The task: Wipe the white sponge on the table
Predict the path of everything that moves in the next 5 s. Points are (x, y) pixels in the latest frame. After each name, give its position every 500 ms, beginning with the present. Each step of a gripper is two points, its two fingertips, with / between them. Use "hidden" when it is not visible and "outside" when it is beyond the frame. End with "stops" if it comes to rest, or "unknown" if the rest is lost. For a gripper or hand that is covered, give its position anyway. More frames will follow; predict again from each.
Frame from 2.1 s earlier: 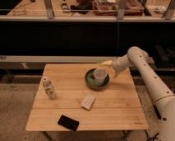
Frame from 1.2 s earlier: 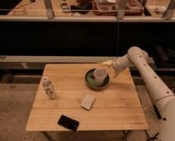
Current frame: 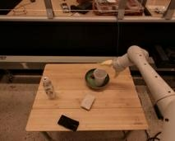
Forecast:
robot's right gripper: (112, 76)/(100, 65) (115, 79)/(99, 71) (115, 82)/(98, 77) (99, 89)/(80, 87) (93, 94)/(76, 89) (96, 93)/(80, 88) (97, 93)/(81, 87) (102, 98)/(86, 92) (97, 101)/(82, 95) (97, 103)/(81, 97) (96, 104)/(80, 98)

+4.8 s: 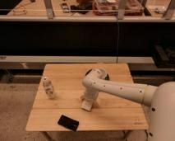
white sponge: (88, 103) (89, 104) (92, 103) (97, 103) (101, 107) (100, 113) (93, 114) (88, 108) (90, 102) (98, 102) (103, 110)
robot's right gripper: (97, 104)/(81, 97) (93, 103)/(83, 100) (90, 99)/(89, 99) (97, 99)/(96, 98) (101, 104)/(100, 103) (99, 111)/(98, 110) (90, 111)/(89, 111) (84, 105)/(83, 105) (88, 99)/(87, 98) (96, 98)/(95, 98) (103, 104)/(102, 104)

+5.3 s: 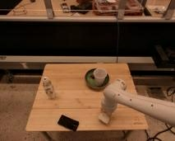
white sponge: (106, 116) (96, 117) (89, 117) (95, 111) (101, 104) (107, 105) (110, 112) (105, 119) (96, 116) (88, 110) (93, 101)
robot's right gripper: (104, 112)/(103, 111) (97, 118)/(96, 117) (84, 114)/(83, 114) (84, 104)/(83, 103) (97, 97)/(96, 97) (106, 100)/(105, 99) (110, 108)/(109, 107) (104, 116)/(103, 115) (93, 115)/(92, 114) (85, 107)/(84, 107) (89, 97)/(88, 97)

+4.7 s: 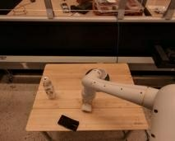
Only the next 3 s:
white sponge: (87, 105) (97, 98) (111, 103) (112, 113) (105, 119) (93, 117) (91, 105)
robot's right gripper: (85, 102)/(84, 102) (95, 95)/(94, 95) (110, 99)/(109, 98) (110, 108)/(109, 107) (103, 115)/(102, 115) (91, 114)/(90, 114) (89, 102)/(88, 102)

